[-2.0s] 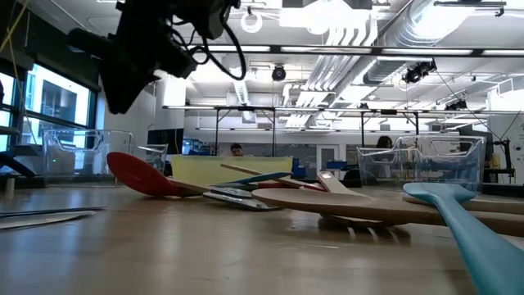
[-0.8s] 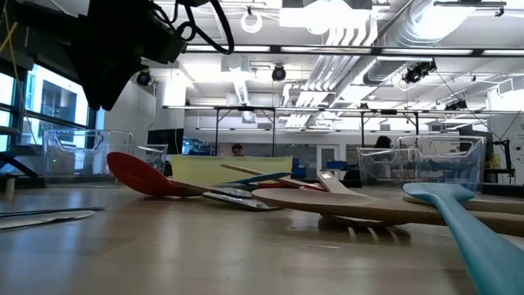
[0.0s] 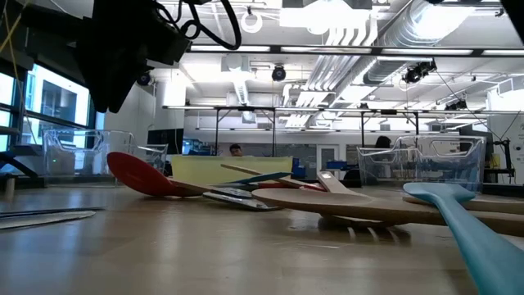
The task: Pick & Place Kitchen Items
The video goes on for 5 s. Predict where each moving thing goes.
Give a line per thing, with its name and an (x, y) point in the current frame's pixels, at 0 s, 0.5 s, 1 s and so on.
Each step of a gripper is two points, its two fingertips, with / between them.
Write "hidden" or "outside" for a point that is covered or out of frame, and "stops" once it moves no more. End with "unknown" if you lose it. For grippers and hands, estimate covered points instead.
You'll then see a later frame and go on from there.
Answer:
wooden fork: (504, 207) (504, 207) (504, 207) (495, 206) (486, 205) (485, 200) (487, 177) hidden hidden hidden hidden
robot's left gripper: (113, 113)/(103, 113) (115, 114)/(105, 114) (115, 114)/(105, 114) (115, 114)/(106, 114) (117, 114)/(108, 115) (117, 115)/(107, 115) (116, 115)/(107, 115) (132, 113)/(124, 115) (183, 77)/(178, 79) outside outside
robot's right gripper: outside outside outside outside outside outside outside (506, 102)/(518, 99) outside outside outside

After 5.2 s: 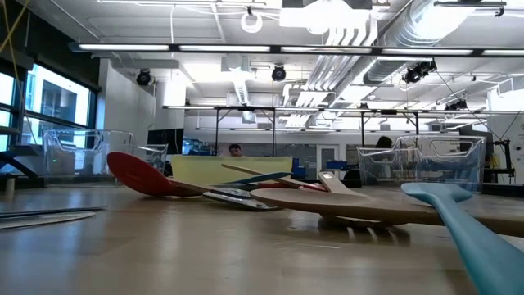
wooden fork: hidden hidden hidden hidden hidden hidden (267, 6) (211, 8) (173, 7) (145, 14) (143, 42)
robot's left gripper: outside outside outside outside outside outside outside outside outside (189, 6)/(189, 7) (171, 49)/(172, 50)
robot's right gripper: outside outside outside outside outside outside outside outside outside outside (346, 14)/(350, 11)

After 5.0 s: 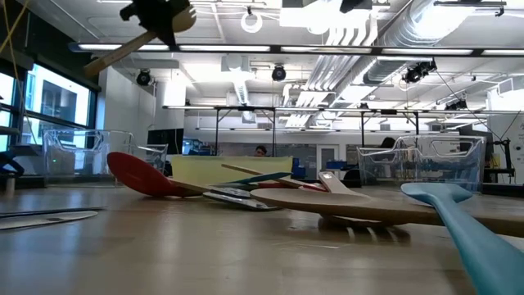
wooden fork: (143, 40) (135, 65) (126, 89) (118, 112) (111, 130) (106, 145) (103, 153) (105, 157) (107, 161) stops
robot's left gripper: (173, 48)/(174, 48) (153, 83)/(154, 83) (151, 110)/(152, 110) (152, 114)/(153, 114) (145, 123)/(146, 124) (139, 146)/(140, 147) (137, 149)/(138, 149) (133, 148)/(141, 150) (129, 149)/(143, 152) (143, 122)/(156, 119) (161, 75)/(164, 52)
robot's right gripper: (345, 12)/(349, 10) (356, 25)/(359, 21) (366, 16)/(369, 13) (367, 15)/(370, 12) (367, 15)/(370, 12) (365, 17)/(369, 14) (361, 23)/(365, 20) stops

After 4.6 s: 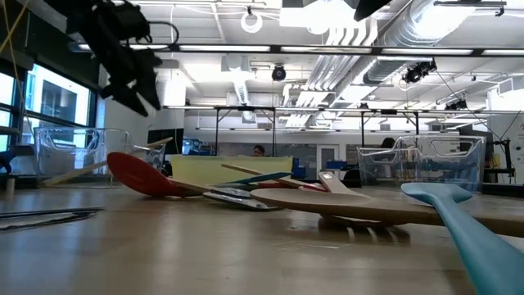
robot's left gripper: (149, 114)/(161, 108) (162, 62)/(162, 36) (140, 8)/outside outside outside outside outside outside outside outside outside
robot's right gripper: (357, 19)/(362, 16) (359, 21)/(363, 17) (353, 23)/(357, 19) (348, 30)/(353, 27) (342, 34)/(347, 34) (342, 30)/(347, 32) (345, 80)/(348, 79) (338, 78)/(340, 77) (341, 77)/(343, 77) stops

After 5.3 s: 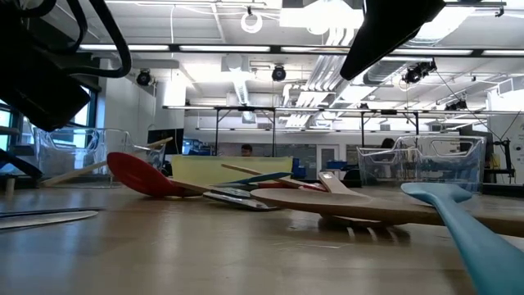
metal knife: (37, 212) (37, 200) (26, 106) (47, 59) (114, 34) hidden hidden hidden hidden hidden hidden
robot's left gripper: outside outside outside outside (188, 7)/(188, 6) outside outside outside outside outside outside
robot's right gripper: (344, 76)/(345, 77) (344, 77)/(345, 77) (348, 74)/(348, 75) (357, 55)/(357, 56) outside outside outside outside outside outside outside

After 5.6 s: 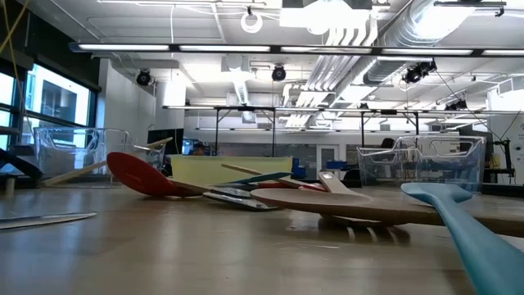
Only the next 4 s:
metal knife: hidden hidden (347, 34) (363, 62) (382, 96) (401, 129) (406, 140) (412, 151) (413, 150)
robot's left gripper: outside outside outside (225, 9)/(230, 11) (214, 50)/(218, 53) (217, 56)/(221, 59) (220, 52)/(224, 56) (216, 51)/(220, 55) (216, 51)/(219, 55)
robot's right gripper: outside outside (347, 49)/(349, 48) (367, 86)/(369, 85) (399, 123)/(401, 123) (427, 145)/(428, 145) (438, 156)/(439, 156) (443, 164)/(445, 163) (455, 158)/(457, 157)

